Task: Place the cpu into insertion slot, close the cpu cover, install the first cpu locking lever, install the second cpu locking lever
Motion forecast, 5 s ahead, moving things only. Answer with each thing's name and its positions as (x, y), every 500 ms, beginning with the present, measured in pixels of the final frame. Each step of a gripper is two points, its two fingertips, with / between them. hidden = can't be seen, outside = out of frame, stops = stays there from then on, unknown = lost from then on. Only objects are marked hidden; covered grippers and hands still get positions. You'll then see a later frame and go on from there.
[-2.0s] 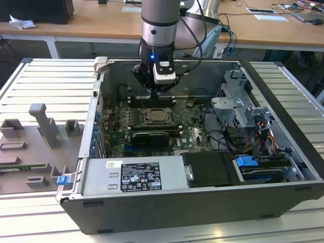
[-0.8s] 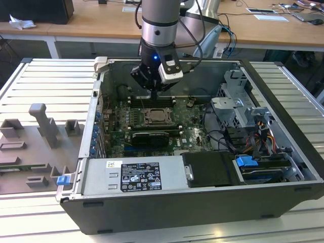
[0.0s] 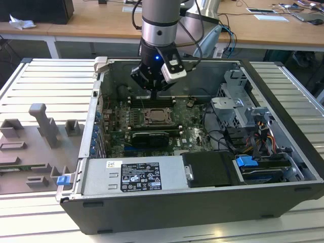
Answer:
gripper: (154, 101)/(154, 101) (154, 101)/(153, 101) (152, 101)/(152, 101) (151, 101)/(151, 101) (149, 101)/(149, 101) (147, 101)/(147, 101) (145, 101)/(145, 101) (144, 101)/(144, 101) (142, 101)/(142, 101) (139, 101)/(139, 101) (136, 101)/(136, 101)

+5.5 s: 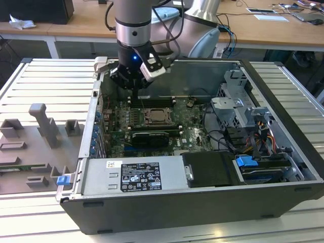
metal CPU locking lever: (142, 103) (142, 103) (142, 103) (142, 103) (143, 102) (144, 102) (145, 102) (152, 103) (155, 104) stops
gripper: (136, 100)/(135, 100) (135, 98)/(135, 98) (136, 97)/(135, 97) (137, 97)/(136, 97) (138, 97)/(138, 97) (140, 97)/(139, 97) (142, 97)/(142, 97) (144, 98)/(144, 98) (146, 98)/(146, 98) (147, 98)/(147, 98) (149, 98)/(149, 98)

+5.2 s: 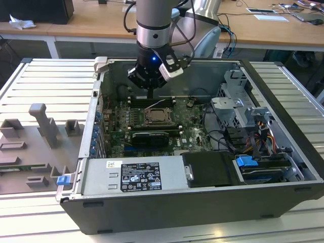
gripper: (150, 98)/(150, 98) (151, 97)/(150, 97) (153, 99)/(152, 99) (155, 101)/(155, 101) (156, 102)/(156, 102) (159, 103)/(159, 103) (159, 104)/(159, 104) (161, 105)/(160, 105) (162, 105)/(161, 105) stops

